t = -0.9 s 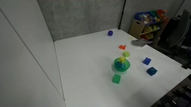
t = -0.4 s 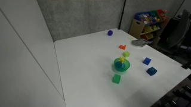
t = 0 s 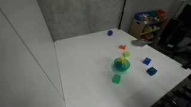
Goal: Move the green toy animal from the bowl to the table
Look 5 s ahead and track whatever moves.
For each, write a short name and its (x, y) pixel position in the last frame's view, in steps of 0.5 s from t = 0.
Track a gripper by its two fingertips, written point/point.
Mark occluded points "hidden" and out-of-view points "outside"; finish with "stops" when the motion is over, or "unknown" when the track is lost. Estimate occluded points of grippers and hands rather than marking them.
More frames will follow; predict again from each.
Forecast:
green toy animal: (119, 64) (119, 64) (119, 64) (119, 64) (119, 64) (119, 64) (119, 64) (121, 59) (124, 54) (127, 48) (144, 50)
gripper: (174, 43)/(168, 51) (154, 42)/(145, 47) (140, 47)/(130, 50) (132, 52)/(123, 54) (128, 57)/(118, 58) (125, 61)/(116, 62) (124, 63)/(116, 64) (121, 63)/(117, 64) (120, 56)/(117, 56) (129, 48)/(127, 48) (146, 49)/(144, 49)

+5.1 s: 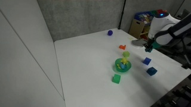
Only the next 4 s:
green toy animal: (149, 50) (159, 53) (157, 56) (155, 60) (156, 63) stops
gripper: (151, 50)/(149, 50) (162, 53)/(160, 53) (160, 55)/(158, 56) (159, 54)/(152, 57) (159, 49)/(150, 53) (158, 47)/(148, 50) (156, 45)/(146, 47) (161, 37)/(150, 39) (176, 25)/(165, 26)

